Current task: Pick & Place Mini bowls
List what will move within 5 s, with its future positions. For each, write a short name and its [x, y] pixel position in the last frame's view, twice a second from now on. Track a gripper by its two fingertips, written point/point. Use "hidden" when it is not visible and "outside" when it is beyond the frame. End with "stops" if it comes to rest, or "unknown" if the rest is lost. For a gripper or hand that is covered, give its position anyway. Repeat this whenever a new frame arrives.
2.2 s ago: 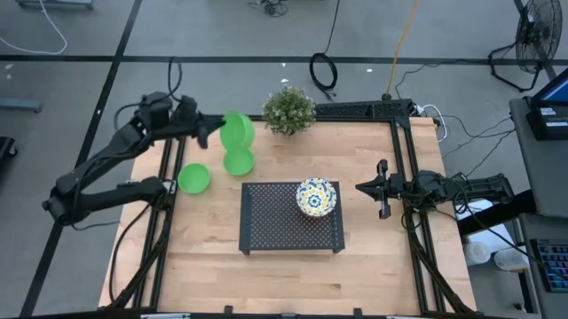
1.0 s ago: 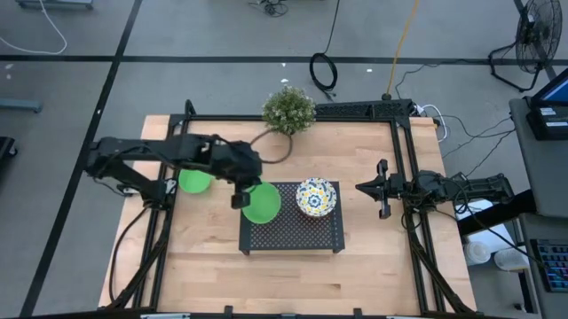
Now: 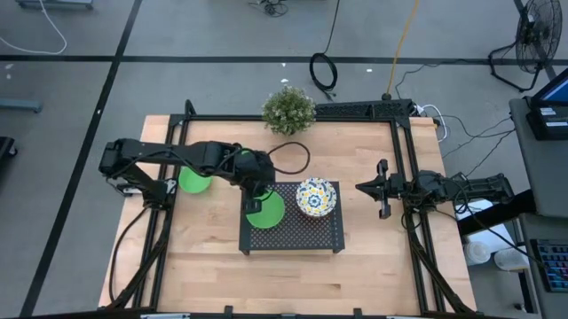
green mini bowl: [193, 178] [193, 178] [193, 178] [193, 178] [193, 178] [193, 178] [194, 178] [195, 178] [195, 179] [207, 190] [207, 190]
robot's left gripper: [268, 187]/[268, 191] [268, 184]/[268, 192] [259, 174]/[259, 182] [234, 156]/[234, 165] [219, 151]/[222, 159] [205, 166]/[209, 172] [195, 178]/[201, 182] [196, 182]/[202, 185] [195, 182]/[201, 185] [216, 188]/[221, 192] [215, 176]/[220, 180]

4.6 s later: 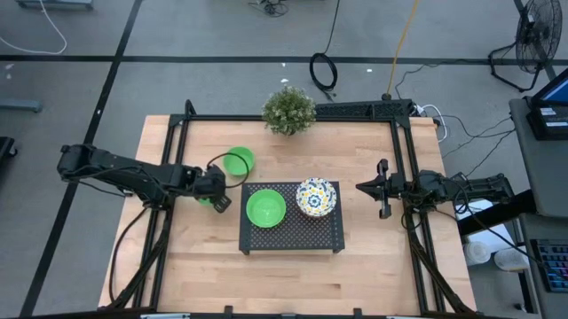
green mini bowl: [207, 190] [208, 190] [208, 190] [209, 190] [215, 193] stops
robot's left gripper: [220, 188]/[225, 193] [210, 172]/[215, 176] [192, 181]/[198, 183] [194, 182]/[201, 185] [208, 183]/[213, 186] [205, 186]/[211, 190] stops

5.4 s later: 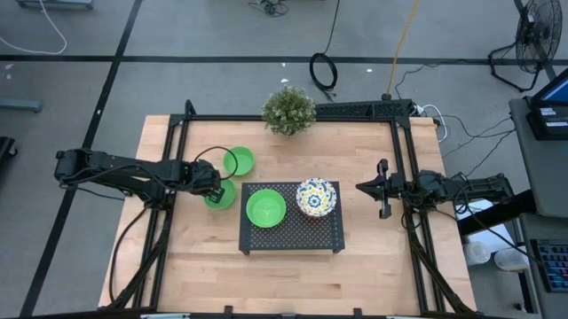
robot's left gripper: [207, 187]/[208, 187] [207, 187]/[207, 187] [207, 187]/[208, 187] [207, 187]/[207, 187] [207, 187]/[208, 187] [207, 187]/[207, 187] [207, 187]/[208, 187] [207, 186]/[207, 186] [208, 184]/[208, 185] [206, 183]/[206, 183] [210, 173]/[210, 173]

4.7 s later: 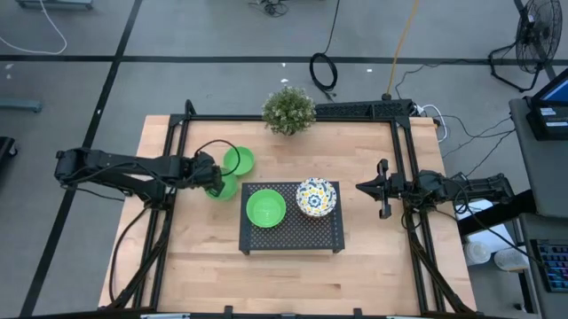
green mini bowl: [221, 184] [222, 181] [227, 175] [238, 167] [255, 180] [263, 203] [263, 205] [263, 208] stops
robot's left gripper: [208, 175]/[208, 175] [210, 172]/[210, 173] [214, 163]/[214, 163] [227, 152]/[227, 152] [248, 162]/[248, 162] [259, 181]/[259, 181] [262, 183]/[262, 183] [260, 187]/[260, 188] [260, 189]/[260, 191] stops

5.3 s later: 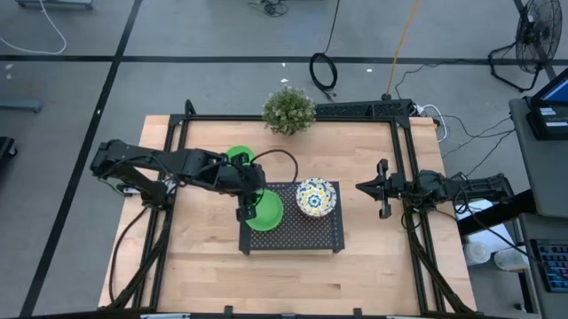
robot's left gripper: [261, 184]/[262, 194] [261, 192]/[261, 200] [259, 191]/[259, 194] [260, 187]/[260, 188] [242, 159]/[244, 163] [216, 136]/[224, 144] [219, 141]/[226, 148] [217, 142]/[225, 147] [226, 153]/[233, 158] [229, 156]/[235, 163] [231, 159]/[237, 165]

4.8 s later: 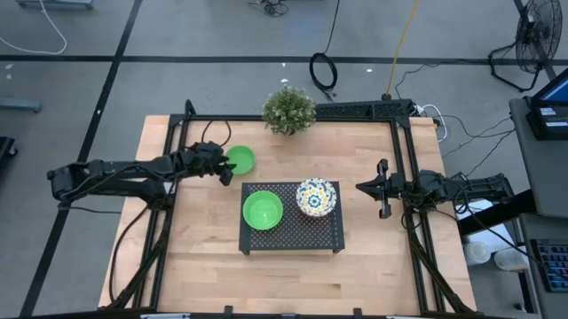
robot's left gripper: [231, 158]/[237, 165] [231, 163]/[238, 168] [234, 161]/[240, 167] [234, 156]/[240, 162] [220, 156]/[228, 161] stops

